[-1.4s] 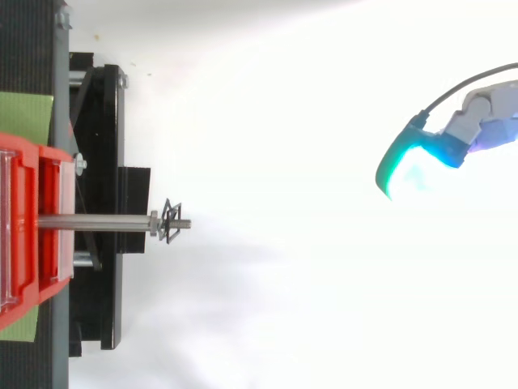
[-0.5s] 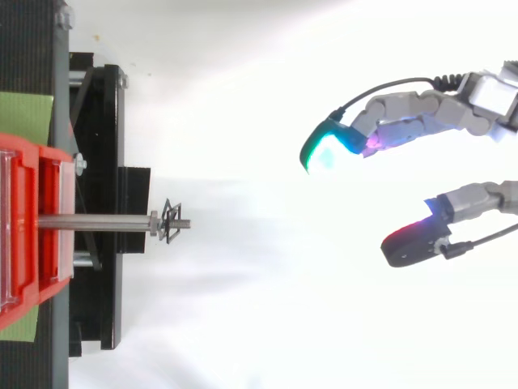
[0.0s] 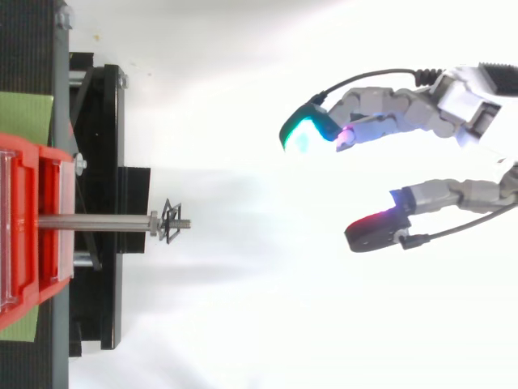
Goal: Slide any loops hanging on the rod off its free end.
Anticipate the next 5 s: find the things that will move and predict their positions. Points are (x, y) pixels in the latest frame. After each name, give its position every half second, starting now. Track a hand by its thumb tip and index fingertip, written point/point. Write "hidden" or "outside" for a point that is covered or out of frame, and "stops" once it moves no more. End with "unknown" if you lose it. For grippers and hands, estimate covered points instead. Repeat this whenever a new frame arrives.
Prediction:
robot hand with glowing fingertips: (346, 230)/(293, 151) (311, 243)/(258, 168) (275, 255)/(223, 185) (242, 264)/(190, 197) (227, 257)/(174, 194) (214, 268)/(155, 206) (204, 276)/(144, 215) (199, 275)/(145, 217) (194, 274)/(146, 218) (190, 267)/(149, 225) (186, 258)/(153, 233)

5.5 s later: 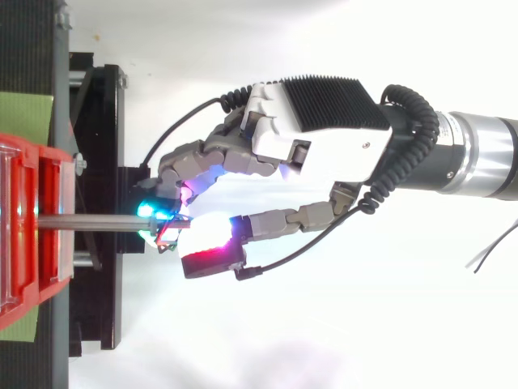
black rectangular loop: (170, 231) (170, 233) (192, 239) (213, 244) (235, 250) (239, 216) (242, 207) (265, 241) (247, 239) (259, 250) (243, 239)
black rectangular loop: (168, 233) (168, 235) (190, 241) (212, 246) (235, 252) (243, 220) (247, 211) (265, 240) (251, 234) (264, 248) (254, 241)
black rectangular loop: (168, 229) (168, 232) (192, 237) (215, 243) (239, 248) (248, 220) (252, 212) (266, 231) (257, 224) (279, 247) (265, 235)
robot hand with glowing fingertips: (182, 249)/(158, 241) (184, 254)/(158, 245) (209, 258)/(182, 247) (233, 262)/(206, 250) (258, 266)/(230, 253) (263, 248)/(240, 239) (266, 248)/(245, 237) (281, 262)/(253, 237) (278, 254)/(256, 238) (282, 260)/(259, 238) (281, 254)/(260, 237)

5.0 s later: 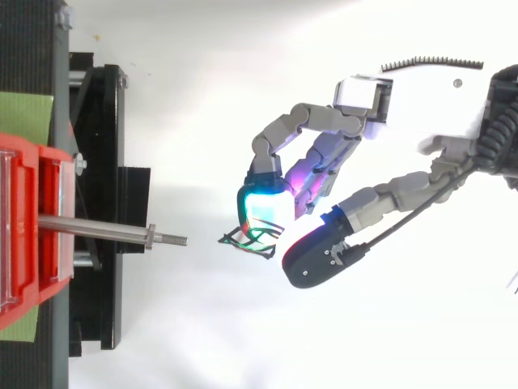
black rectangular loop: (243, 239) (245, 226) (244, 219) (224, 211) (202, 188) (180, 165) (162, 147) stops
black rectangular loop: (254, 241) (250, 247) (254, 246) (255, 246) (259, 246) (264, 246) (283, 255) (349, 294) stops
black rectangular loop: (265, 235) (264, 239) (266, 239) (269, 241) (276, 241) (283, 241) (291, 244) (298, 256) (305, 265) (310, 268) (325, 271)
robot hand with glowing fingertips: (281, 254)/(260, 237) (274, 237)/(261, 236) (275, 241)/(263, 234) (277, 242)/(265, 235) (282, 236)/(271, 238) (288, 230)/(278, 240) (292, 225)/(283, 243) (291, 225)/(287, 248) (291, 228)/(289, 252) (295, 230)/(294, 254) (307, 231)/(306, 255)

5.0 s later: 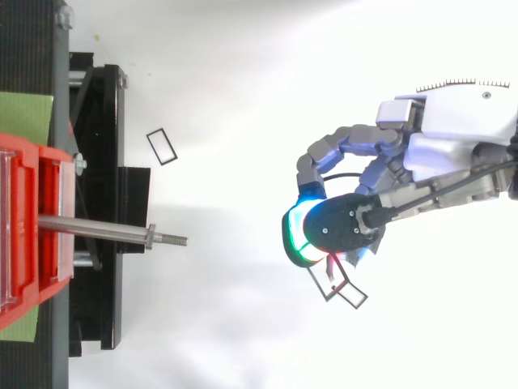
black rectangular loop: (325, 271) (329, 269) (329, 276) (331, 254) (332, 254) (341, 248) (348, 247) (348, 253) (346, 254) (347, 252) (349, 248)
robot hand with glowing fingertips: (307, 231)/(306, 255) (312, 230)/(312, 255) (311, 232)/(312, 263) (316, 204)/(316, 251) (316, 203)/(317, 251) (314, 192)/(318, 251) (313, 189)/(318, 255) (312, 174)/(319, 260) (316, 173)/(318, 262) (318, 192)/(317, 262) (318, 211)/(316, 259)

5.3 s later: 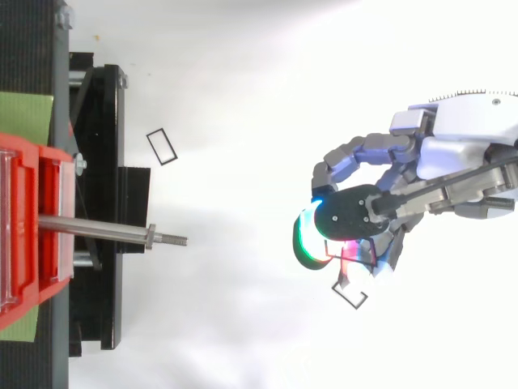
black rectangular loop: (351, 246) (358, 247) (365, 248) (373, 254) (372, 256) (369, 258) (367, 260) (361, 265) (353, 271) (349, 274) (349, 274)
robot hand with glowing fingertips: (318, 223)/(315, 257) (325, 223)/(319, 256) (331, 227)/(324, 257) (336, 243)/(329, 260) (337, 248)/(330, 262) (337, 251)/(330, 264) (335, 253)/(329, 265) (330, 258)/(321, 268) (322, 263)/(309, 274) (319, 265)/(304, 277) (319, 266)/(303, 277)

